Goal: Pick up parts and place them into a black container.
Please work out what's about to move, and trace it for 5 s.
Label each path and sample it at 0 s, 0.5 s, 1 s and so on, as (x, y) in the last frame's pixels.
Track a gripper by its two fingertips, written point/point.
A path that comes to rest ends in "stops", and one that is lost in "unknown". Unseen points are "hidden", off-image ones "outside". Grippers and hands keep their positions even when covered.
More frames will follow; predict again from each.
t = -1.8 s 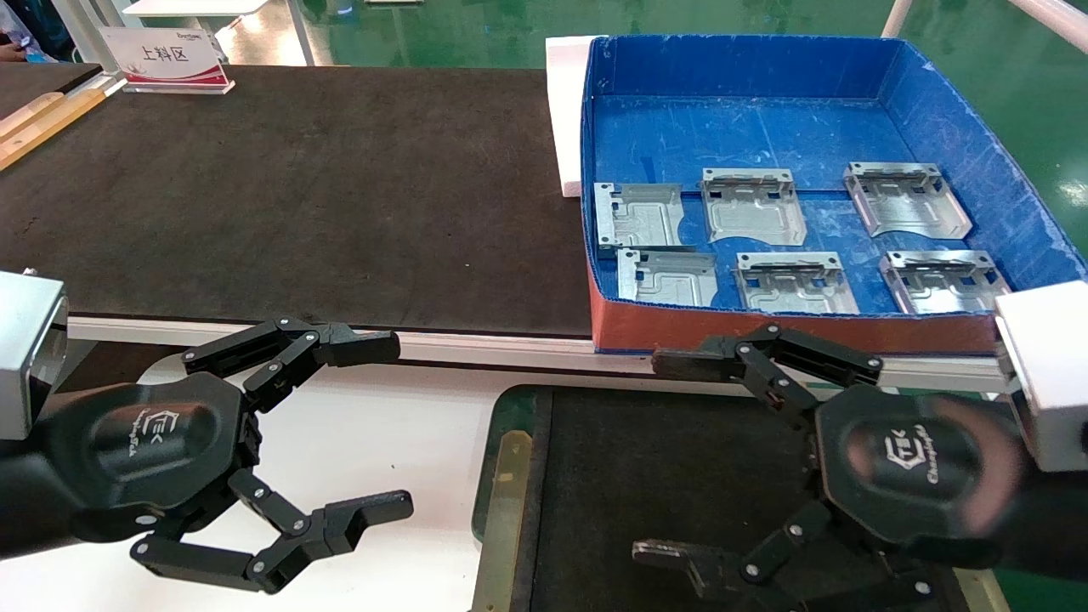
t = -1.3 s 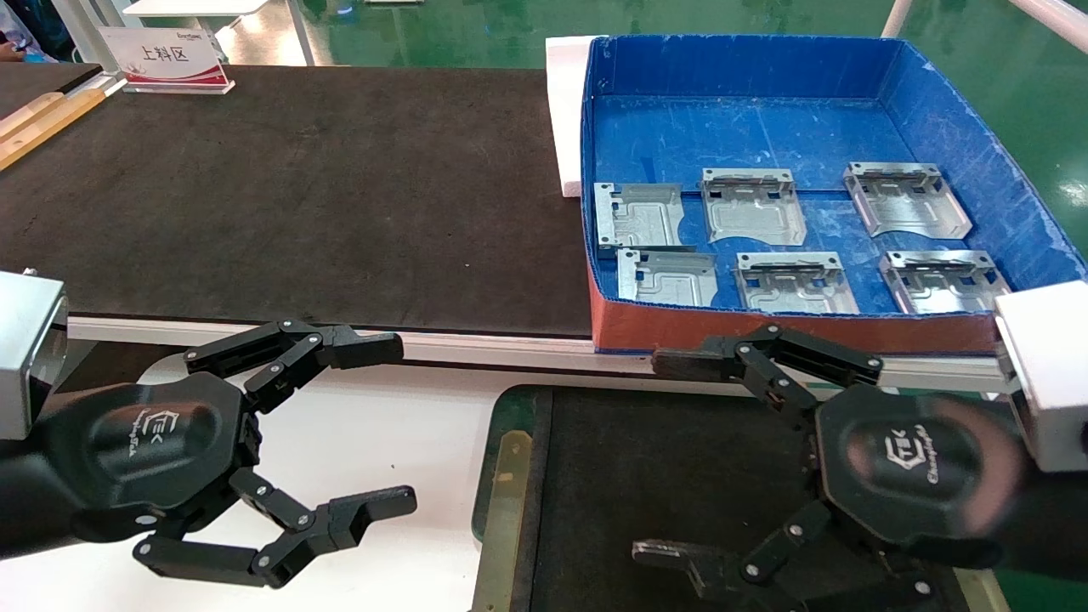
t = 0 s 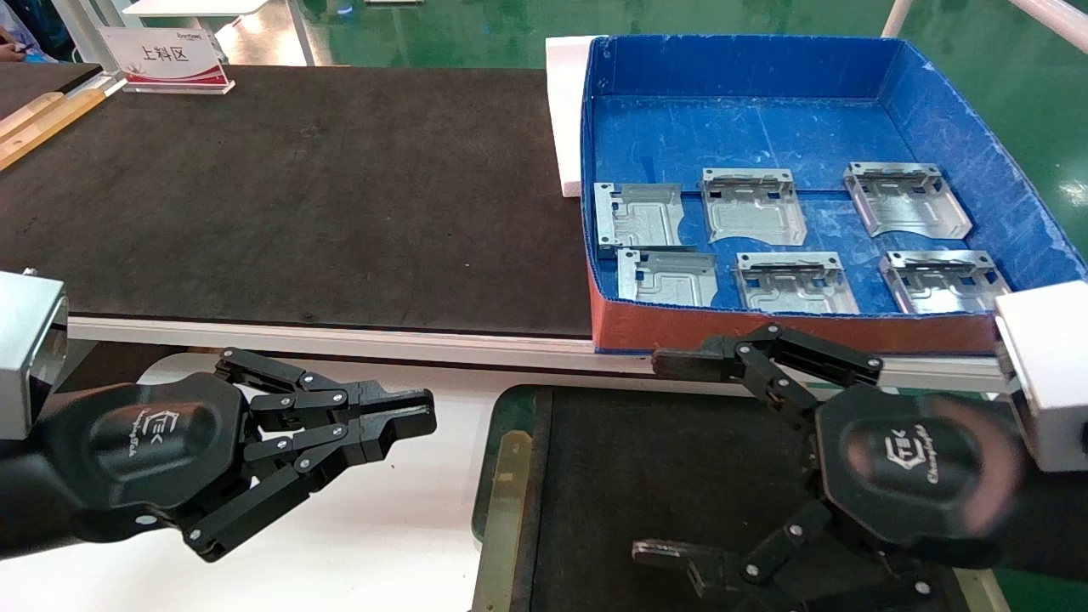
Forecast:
robot's left gripper: (400, 415)/(398, 397) (400, 410)/(399, 402) (400, 422)/(397, 390) (392, 452)/(385, 367) (379, 475)/(372, 352) stops
robot's right gripper: (665, 539)/(672, 392) (661, 544)/(668, 395) (633, 464)/(653, 334) (685, 283)/(726, 205) (768, 180)/(819, 136) (817, 148)/(872, 124) (842, 162)/(898, 150) (843, 195)/(899, 190) (830, 202)/(883, 199) (826, 205)/(867, 202) (837, 203)/(856, 202)

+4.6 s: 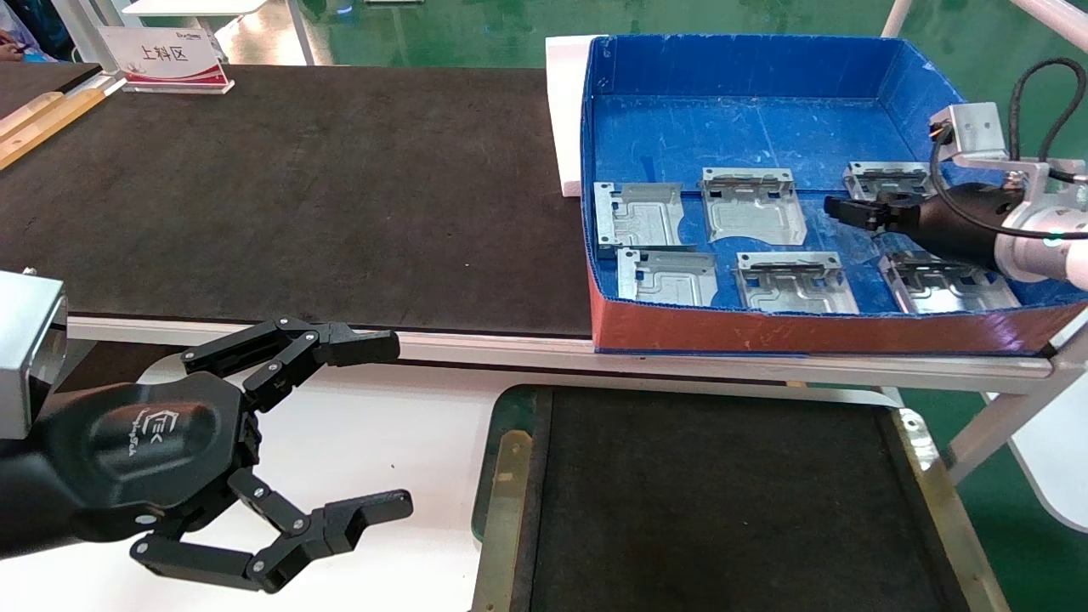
silver metal bracket: (906, 199) (899, 199) (898, 195) (886, 144) (728, 165) (602, 352) (585, 530) (592, 532) (598, 516) (604, 500) (598, 485)
robot's right gripper: (828, 204)/(864, 202) (839, 204)/(853, 203) (845, 205)/(849, 205) (826, 156)/(828, 156) (703, 191)/(705, 189) (606, 412)/(608, 407) (579, 567)/(580, 562) (577, 567)/(578, 563) (586, 554)/(586, 550) (598, 545)/(598, 541) (597, 526)/(597, 523)

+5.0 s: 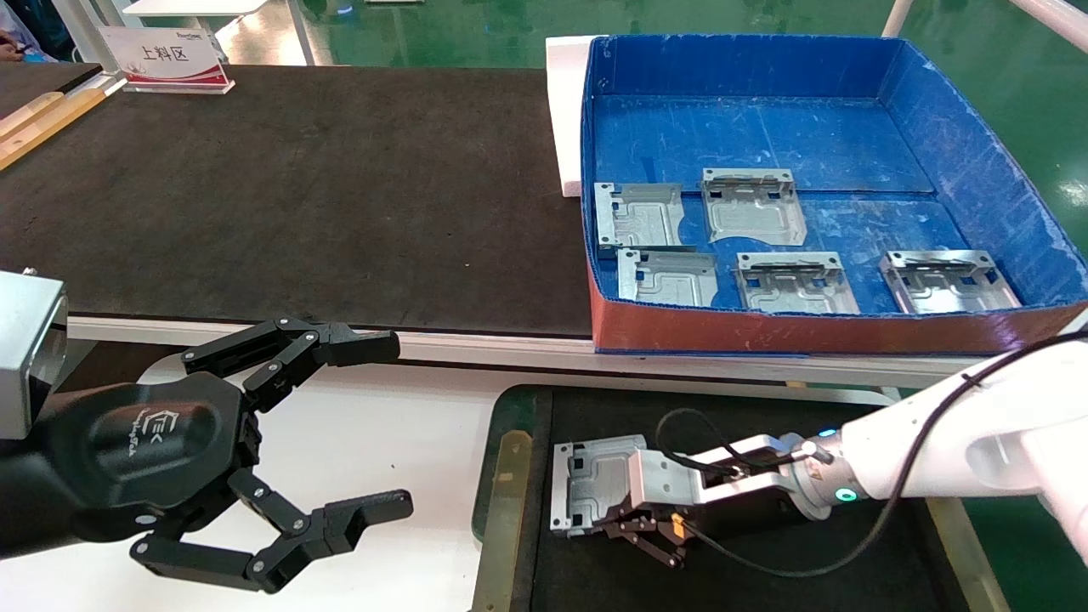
robot's right gripper: (597, 526)/(597, 523) (595, 512)/(595, 508) (595, 508)/(595, 505) (593, 511)/(592, 495) (573, 488)/(567, 436) (564, 466)/(561, 383) (577, 455)/(581, 362) (599, 445)/(611, 346) (628, 459)/(643, 348) (658, 516)/(668, 379) (668, 552)/(674, 399)

